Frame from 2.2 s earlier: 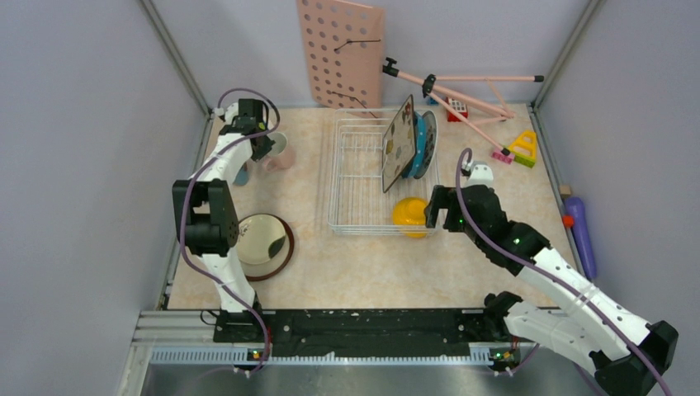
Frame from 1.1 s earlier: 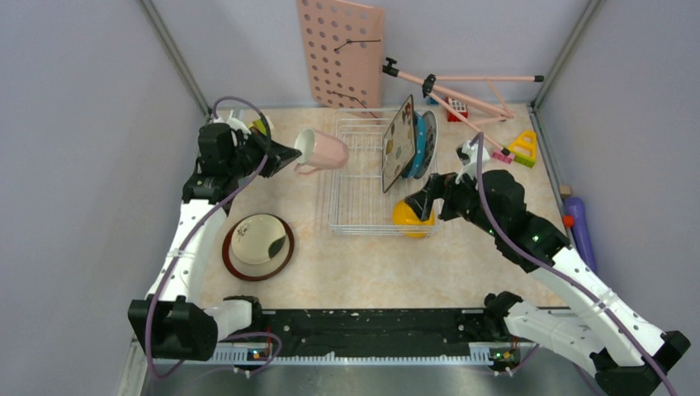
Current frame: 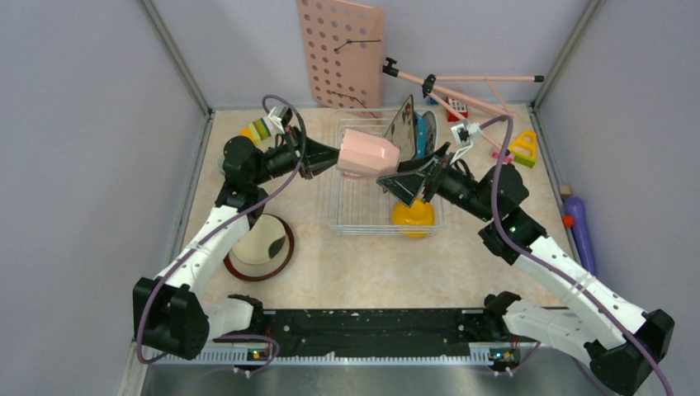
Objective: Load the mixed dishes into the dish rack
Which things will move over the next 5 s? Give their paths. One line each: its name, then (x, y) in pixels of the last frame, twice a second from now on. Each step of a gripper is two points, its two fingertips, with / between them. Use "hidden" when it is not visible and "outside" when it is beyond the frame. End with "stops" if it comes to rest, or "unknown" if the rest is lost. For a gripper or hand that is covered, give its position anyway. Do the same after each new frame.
pink mug: (368, 154) (372, 155) (374, 160) (374, 166) (378, 173) (380, 183) (378, 192) (377, 204) (382, 210) stops
robot's left gripper: (346, 153)/(346, 153) (354, 156)/(354, 156) (355, 158)/(355, 158) (353, 169)/(353, 157) (324, 180)/(332, 161) (273, 195)/(298, 180) (246, 223)/(272, 205) (243, 235)/(267, 215) (241, 238)/(264, 217) (246, 235)/(268, 215) (267, 239)/(286, 225)
robot's right gripper: (379, 177)/(393, 165) (377, 172)/(392, 155) (375, 171)/(385, 154) (375, 173)/(388, 161) (381, 183)/(398, 174) (375, 182)/(398, 171) (364, 193)/(386, 179) (365, 209)/(385, 191) (369, 217)/(388, 198) (362, 210)/(387, 189) (357, 187)/(383, 170)

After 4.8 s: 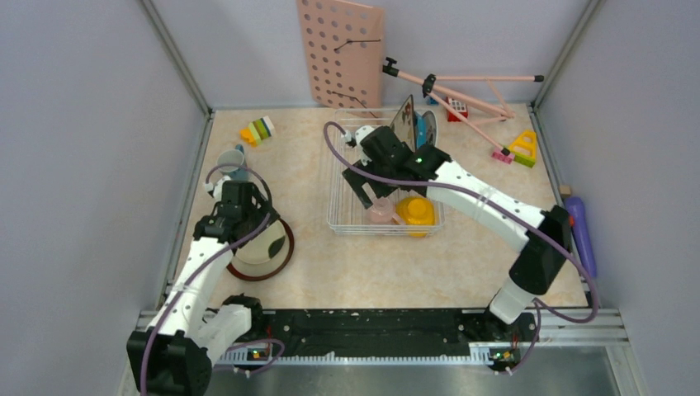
small cream plate: (259, 240) (259, 240) (261, 243) (264, 247) (264, 247) (264, 251) (270, 239) (274, 215) (333, 154) (368, 125) (376, 131)
robot's left gripper: (252, 234)/(274, 216) (272, 241)/(292, 231) (266, 246)/(281, 242) (264, 244)/(288, 241) (275, 245)/(302, 243) (289, 253)/(293, 252) (291, 238)/(291, 238) (288, 203)/(288, 203) (319, 148)/(319, 148) (361, 120)/(361, 120) (371, 120)/(371, 120)
robot's right gripper: (361, 199)/(387, 178) (357, 192)/(383, 176) (356, 195)/(382, 180) (356, 196)/(380, 180) (355, 198)/(379, 181) (355, 198)/(379, 181) (355, 197)/(379, 181) (355, 201)/(379, 186) (388, 174)/(419, 169) (422, 165)/(454, 165) (426, 161)/(460, 162)

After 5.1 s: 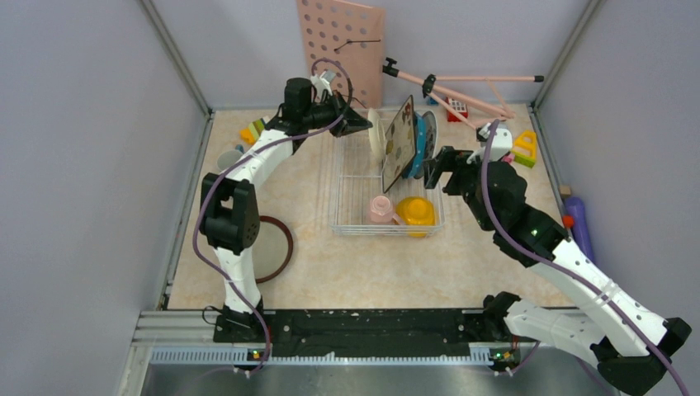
small cream plate: (376, 136) (375, 146) (381, 151) stops
red-rimmed plate: (257, 249) (257, 249) (257, 249) (257, 249) (257, 249) (257, 249) (257, 249) (257, 250) (243, 257) (248, 256) (271, 229)
robot's left gripper: (371, 124)/(371, 124) (369, 138)/(372, 135) (351, 146)/(372, 137) (277, 166)/(309, 159) (246, 230)/(279, 221) (263, 247)/(294, 239) (268, 253)/(296, 247) (271, 252)/(300, 251) (271, 250)/(286, 248) (271, 249)/(271, 249) (287, 213)/(287, 213)
robot's right gripper: (425, 160)/(459, 160) (423, 159)/(457, 159) (425, 161)/(458, 162) (423, 167)/(455, 167) (417, 177)/(449, 174) (416, 178)/(447, 175) (417, 180)/(449, 177) (422, 180)/(453, 177) (423, 179)/(454, 177) (423, 180)/(454, 177) (418, 182)/(449, 179)

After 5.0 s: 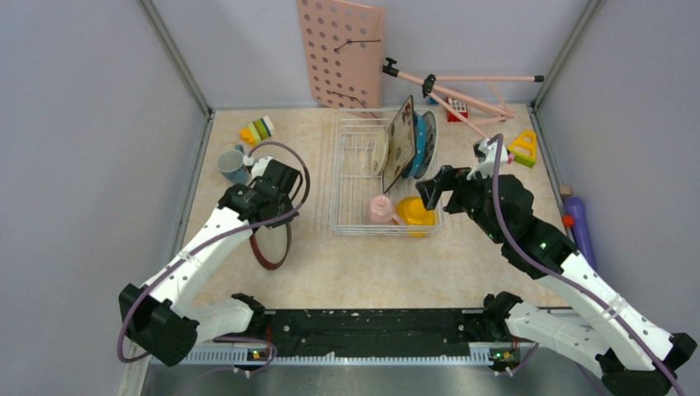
red-rimmed plate: (270, 232) (280, 187) (332, 144) (361, 125) (364, 125) (363, 128) (361, 142) (371, 143) stops
robot's left gripper: (285, 217)/(285, 217) (283, 172)/(283, 172) (320, 131)/(320, 131) (351, 109)/(351, 109) (356, 107)/(356, 107) (355, 108)/(355, 108) (352, 122)/(352, 122) (353, 131)/(372, 123) (321, 128)/(347, 122) (231, 159)/(257, 147) (235, 172)/(258, 164)

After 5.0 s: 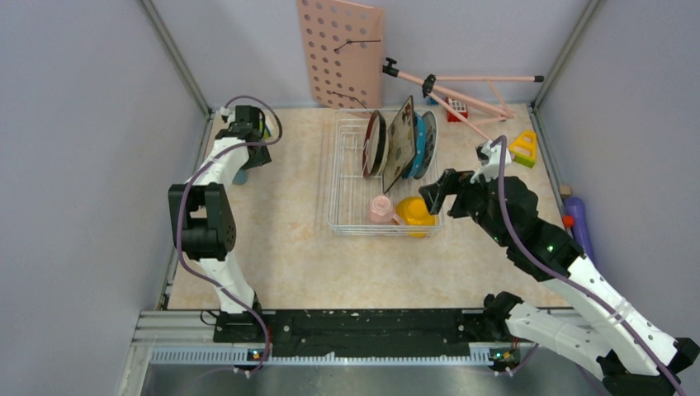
blue mug: (233, 166) (232, 167) (232, 170) (231, 172) (243, 180) (306, 160) (323, 156) (333, 155) (340, 154) (346, 165) (351, 175)
robot's left gripper: (236, 172)/(258, 165) (233, 168)/(255, 160) (229, 160)/(250, 152) (238, 164)/(242, 162) (260, 171)/(260, 171) (300, 149)/(300, 149) (313, 146)/(313, 146) (326, 148)/(326, 148) (325, 147)/(325, 147) (313, 161)/(320, 152) (289, 181)/(304, 172)
robot's right gripper: (422, 187)/(453, 184) (418, 187)/(449, 184) (418, 178)/(449, 174) (419, 179)/(450, 176) (406, 181)/(436, 176) (358, 179)/(376, 175) (343, 172)/(356, 166) (334, 170)/(345, 161) (338, 162)/(345, 156) (346, 168)/(363, 168) (343, 168)/(366, 170)

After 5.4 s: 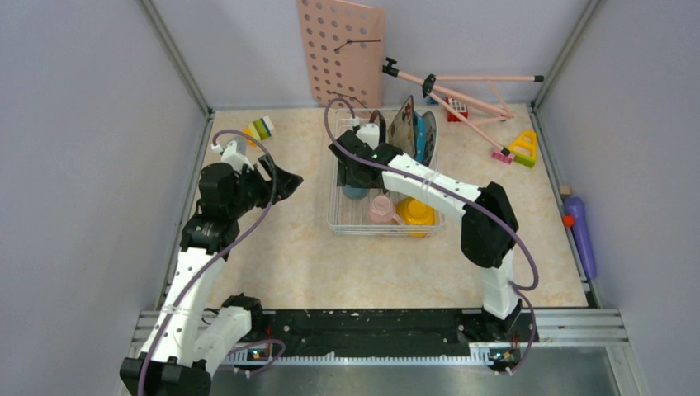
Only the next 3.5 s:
robot's left gripper: (284, 185)/(301, 178) (282, 186)/(300, 179) (277, 187)/(298, 179) (269, 188)/(295, 182) (246, 189)/(274, 180) (235, 194)/(264, 186) stops
robot's right gripper: (346, 181)/(369, 181) (338, 187)/(369, 186) (330, 169)/(363, 168) (413, 147)/(449, 150) (488, 182)/(518, 197) (481, 192)/(512, 202) (472, 189)/(503, 194) (468, 188)/(500, 191)

